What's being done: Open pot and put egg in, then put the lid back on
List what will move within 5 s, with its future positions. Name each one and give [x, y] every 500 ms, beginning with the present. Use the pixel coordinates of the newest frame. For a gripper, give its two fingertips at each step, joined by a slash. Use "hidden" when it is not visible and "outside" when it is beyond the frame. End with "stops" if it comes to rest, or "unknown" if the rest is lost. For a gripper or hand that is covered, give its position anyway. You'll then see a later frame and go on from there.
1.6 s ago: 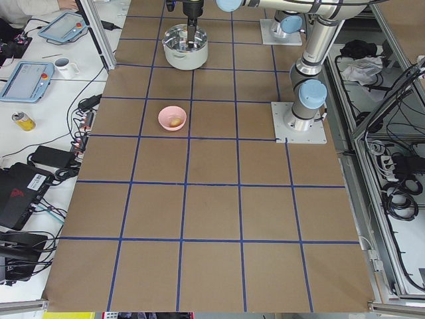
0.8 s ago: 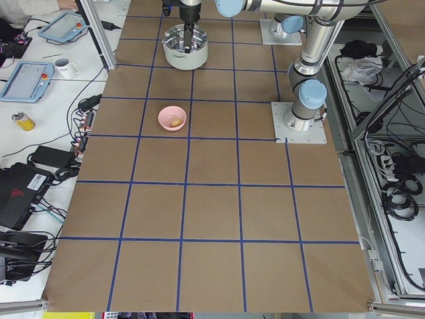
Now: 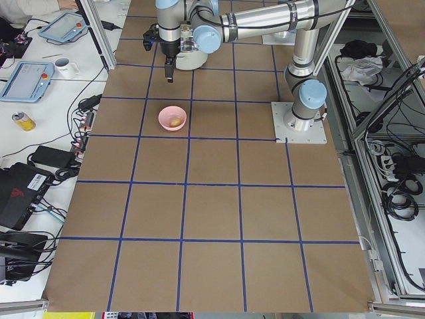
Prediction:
brown egg: [175, 122] [175, 122] [175, 122] [175, 122] [175, 122] [175, 121] [175, 121] [173, 121] [171, 119] [168, 107] [173, 66]
glass pot lid: [185, 37] [185, 37] [185, 37] [185, 37] [185, 36] [183, 32] [182, 24] [182, 11] [182, 1] [182, 0] hidden
robot's left gripper: [171, 84]/[173, 70] [173, 103]/[173, 89] [173, 118]/[172, 104] [176, 122]/[174, 109] [176, 124]/[175, 111] [177, 126]/[175, 113] [177, 127]/[176, 115] [177, 125]/[176, 118] [174, 123]/[173, 116] [170, 105]/[169, 98] [173, 68]/[173, 61]
robot's right gripper: [189, 27]/[190, 18] [188, 35]/[189, 26] [186, 38]/[187, 30] [186, 38]/[187, 31] [186, 38]/[186, 33] [185, 34]/[185, 29] [183, 21]/[183, 17] [183, 3]/outside outside stops

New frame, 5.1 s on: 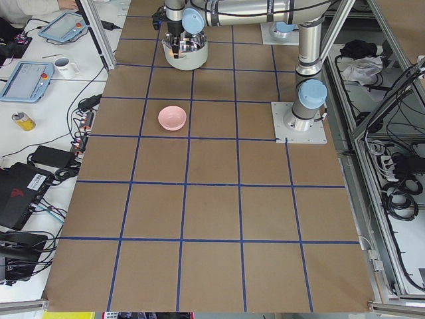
brown egg: [175, 54] [178, 48] [182, 42] [185, 38] [186, 41] [187, 45] stops
robot's left gripper: [176, 60]/[177, 54] [186, 39]/[187, 33] [183, 40]/[184, 35] [184, 44]/[186, 38] [187, 45]/[189, 40] [188, 48]/[190, 42] [189, 49]/[190, 43] [189, 51]/[191, 43] [189, 50]/[191, 41] [186, 42]/[189, 31] [180, 36]/[183, 25]

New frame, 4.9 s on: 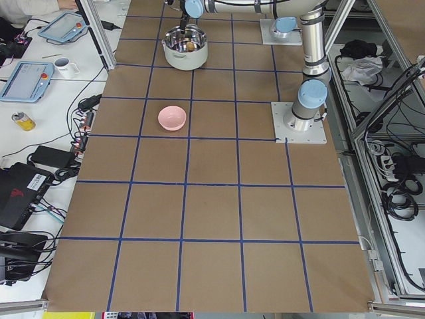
robot's left gripper: [182, 35]/[186, 23] [171, 43]/[173, 30] [171, 45]/[174, 33] [175, 58]/[177, 45] [184, 51]/[187, 37] [187, 51]/[190, 38] stops
robot's right gripper: outside [187, 6]/[186, 1] [188, 16]/[188, 12] [189, 26]/[189, 22] [189, 35]/[189, 30] stops

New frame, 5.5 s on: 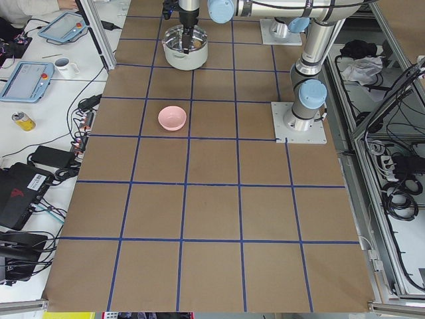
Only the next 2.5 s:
robot's right gripper: [186, 37]/[186, 32] [186, 37]/[186, 32] [187, 37]/[187, 29] [193, 24]/[193, 15] [195, 5]/outside outside

